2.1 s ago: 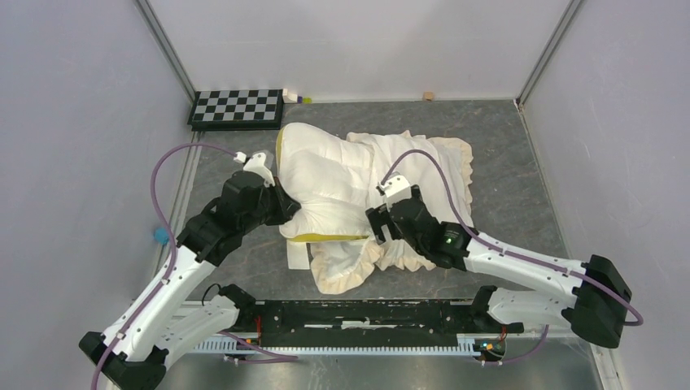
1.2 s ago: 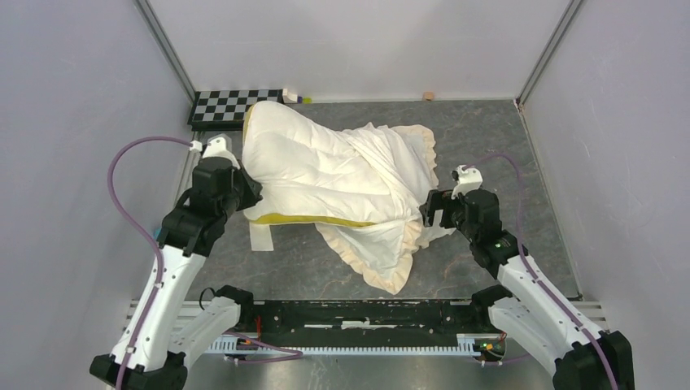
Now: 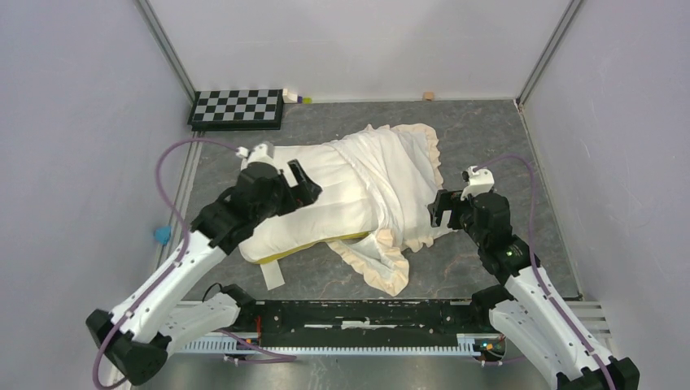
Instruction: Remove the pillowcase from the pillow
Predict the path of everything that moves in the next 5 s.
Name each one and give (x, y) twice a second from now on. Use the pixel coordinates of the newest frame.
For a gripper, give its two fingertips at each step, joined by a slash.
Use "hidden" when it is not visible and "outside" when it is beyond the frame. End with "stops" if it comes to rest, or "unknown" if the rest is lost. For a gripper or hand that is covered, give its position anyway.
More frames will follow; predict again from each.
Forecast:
white pillow with yellow edge: (328, 195) (328, 195) (328, 195) (324, 191) (304, 194) (303, 193) (285, 195) (267, 210) (272, 208) (285, 200) (297, 196)
white ruffled pillowcase: (392, 197) (392, 197) (392, 197) (386, 200) (364, 211) (363, 211) (358, 211) (369, 219) (378, 220) (385, 219) (396, 219)
robot's left gripper: (292, 198)/(319, 188) (313, 237)/(333, 219) (319, 241)/(333, 218) (311, 219)/(311, 219) (273, 210)/(273, 210) (273, 207)/(273, 207) (265, 209)/(265, 209) (231, 224)/(231, 224) (237, 218)/(237, 218) (263, 210)/(263, 210) (272, 213)/(272, 213)
robot's right gripper: (430, 205)/(460, 202) (431, 204)/(461, 201) (432, 204)/(463, 202) (430, 208)/(460, 206) (418, 228)/(445, 221) (403, 261)/(422, 250) (421, 241)/(421, 241) (495, 217)/(495, 217) (490, 203)/(504, 209) (407, 222)/(430, 205) (385, 260)/(403, 239)

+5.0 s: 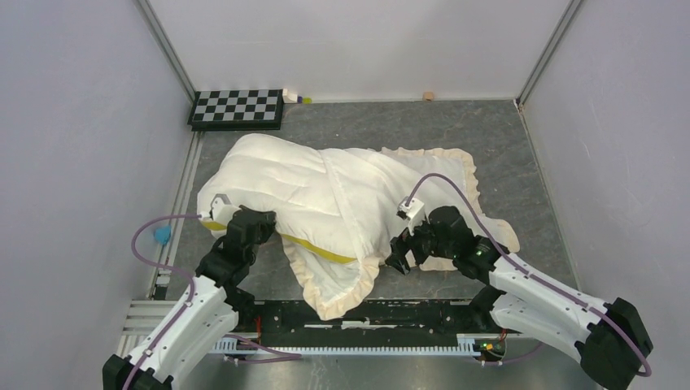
white pillow with yellow edge: (298, 196) (300, 195) (303, 192) (305, 200) (307, 202) (307, 203) (305, 204) (302, 203) (297, 199) (288, 186) (284, 185)
white ruffled pillowcase: (397, 219) (399, 218) (405, 210) (438, 202) (443, 203) (444, 204) (444, 205) (444, 205) (442, 205) (437, 192) (455, 146)
robot's left gripper: (273, 213)/(273, 213) (275, 212)/(275, 212) (275, 213)/(275, 213) (270, 215)/(270, 215) (269, 215)/(269, 215) (248, 199)/(270, 179) (326, 214)/(356, 223) (346, 227)/(373, 243) (341, 233)/(341, 233) (300, 220)/(300, 220) (292, 217)/(292, 217)
robot's right gripper: (386, 261)/(403, 240) (371, 274)/(383, 249) (393, 241)/(393, 241) (462, 213)/(462, 213) (424, 213)/(457, 206) (399, 214)/(429, 198) (400, 204)/(431, 191) (403, 204)/(432, 193) (415, 209)/(416, 209) (461, 162)/(461, 162) (521, 62)/(521, 62)

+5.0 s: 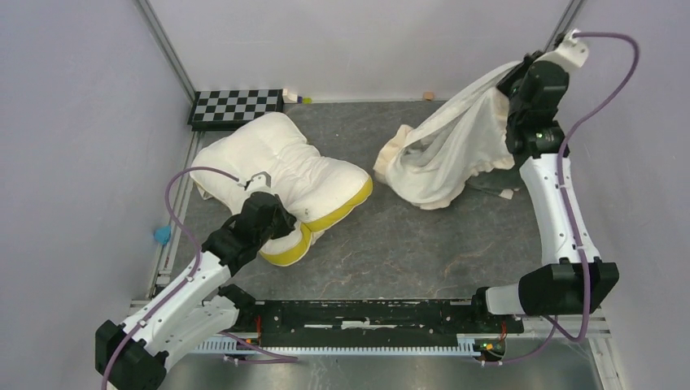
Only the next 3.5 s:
white pillow with yellow edge: (284, 185) (292, 179) (317, 188) stops
white ruffled pillowcase: (455, 145) (458, 157) (474, 162) stops
robot's left gripper: (292, 217)/(292, 217) (316, 206)/(316, 206) (318, 169)/(343, 169) (271, 182)/(301, 182) (241, 191)/(270, 186) (241, 186)/(269, 181) stops
robot's right gripper: (516, 67)/(516, 67) (466, 117)/(495, 128) (469, 174)/(501, 178) (477, 184)/(510, 189) (467, 189)/(499, 191) (459, 190)/(492, 189) stops

